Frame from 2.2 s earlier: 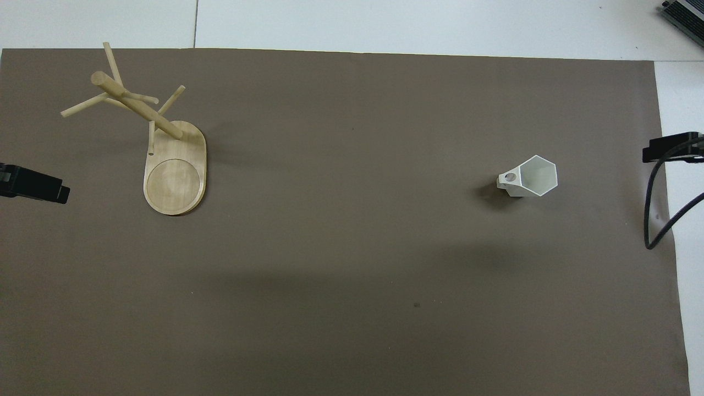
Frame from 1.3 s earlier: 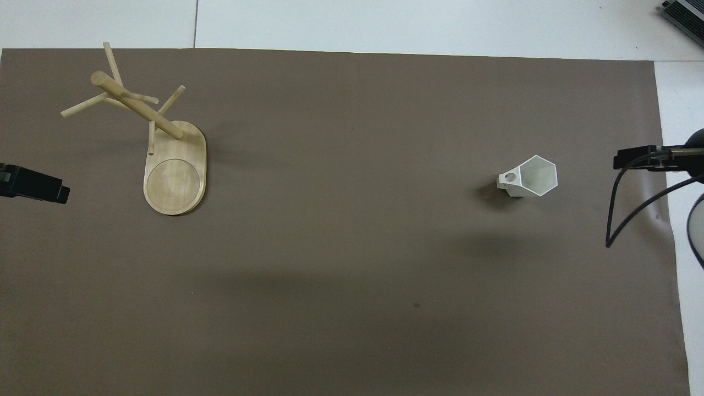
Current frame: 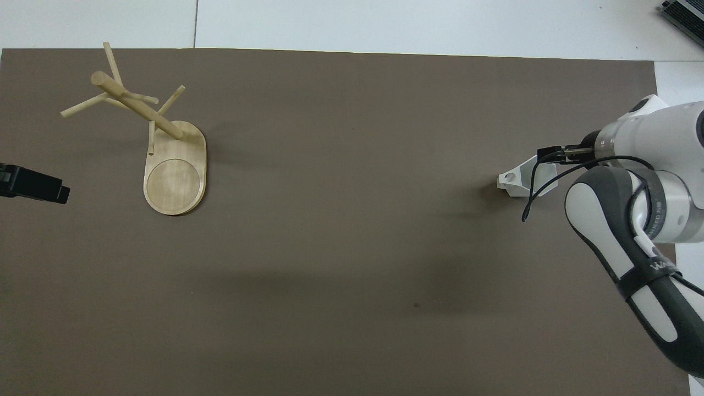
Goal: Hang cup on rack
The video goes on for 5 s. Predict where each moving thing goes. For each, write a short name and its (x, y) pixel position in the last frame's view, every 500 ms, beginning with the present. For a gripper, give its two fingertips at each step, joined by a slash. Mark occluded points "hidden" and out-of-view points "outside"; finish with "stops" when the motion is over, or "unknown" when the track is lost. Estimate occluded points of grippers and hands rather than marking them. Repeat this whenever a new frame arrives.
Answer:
white hexagonal cup: (530, 177) (530, 177) (530, 177) (530, 177) (530, 175) (528, 169) (510, 159) (456, 154) (387, 162) (345, 175) (303, 191)
robot's left gripper: (56, 195)/outside (56, 195)/outside (55, 196)/outside (7, 210)/outside (11, 209)/outside (50, 203)/outside (101, 201)/(43, 184) (139, 213)/(95, 183) (169, 223)/(143, 179) (183, 227)/(170, 170) (208, 223)/(200, 166)
robot's right gripper: (584, 157)/(541, 158) (574, 169)/(533, 168) (572, 170)/(533, 169) (561, 170)/(539, 170) (551, 170)/(548, 170) (551, 168)/(549, 168) (538, 154)/(536, 154) (481, 146)/(479, 146) (411, 155)/(409, 155) (369, 171)/(367, 171) (329, 188)/(327, 188)

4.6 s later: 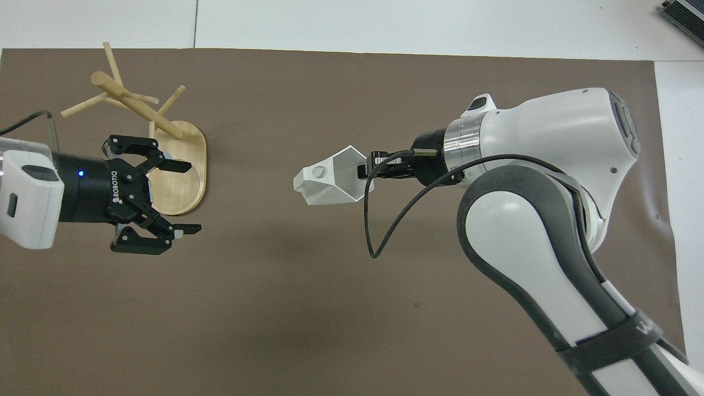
white hexagonal cup: (336, 178) (292, 195) (261, 198) (260, 196) (260, 196) (260, 196) (255, 189) (253, 184) (234, 161) (215, 140) (211, 128)
robot's left gripper: (191, 227)/(181, 170) (217, 225)/(210, 169) (237, 228)/(229, 176) (246, 228)/(240, 184) (247, 225)/(243, 187) (247, 225)/(243, 187) (245, 220)/(239, 183) (241, 217)/(235, 180) (227, 190)/(214, 157) (216, 176)/(195, 150) (214, 163)/(187, 145)
robot's right gripper: (361, 173)/(359, 173) (321, 190)/(319, 190) (293, 195)/(291, 195) (292, 193)/(290, 192) (292, 192)/(291, 192) (293, 193)/(290, 192) (308, 197)/(275, 191) (353, 158)/(319, 142) (449, 122)/(421, 102) (518, 130)/(476, 127) (586, 151)/(539, 147)

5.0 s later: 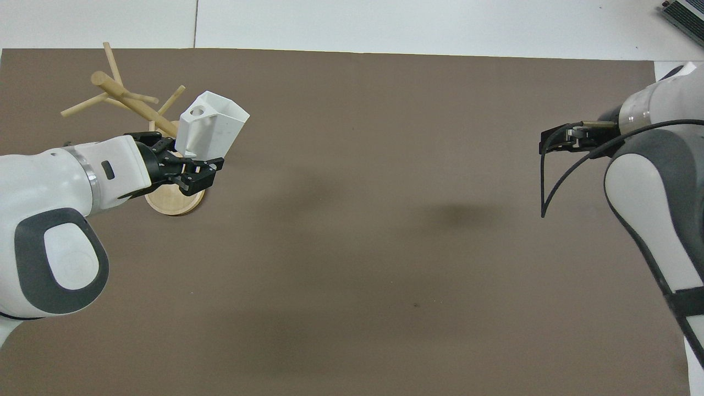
white hexagonal cup: (210, 126) (202, 115) (186, 111) (177, 109) (170, 109) (162, 109) stops
robot's left gripper: (215, 161)/(188, 143) (211, 148)/(183, 132) (191, 139)/(162, 127) (192, 137)/(163, 129) (185, 136)/(156, 131) (180, 132)/(153, 133) (180, 132)/(143, 135) (129, 148)/(82, 146) (107, 181)/(49, 176) (113, 184)/(50, 176) (118, 183)/(55, 177)
robot's right gripper: (590, 153)/(543, 149) (630, 169)/(578, 163) (654, 177)/(598, 170) (660, 177)/(604, 170) (666, 163)/(609, 158) stops

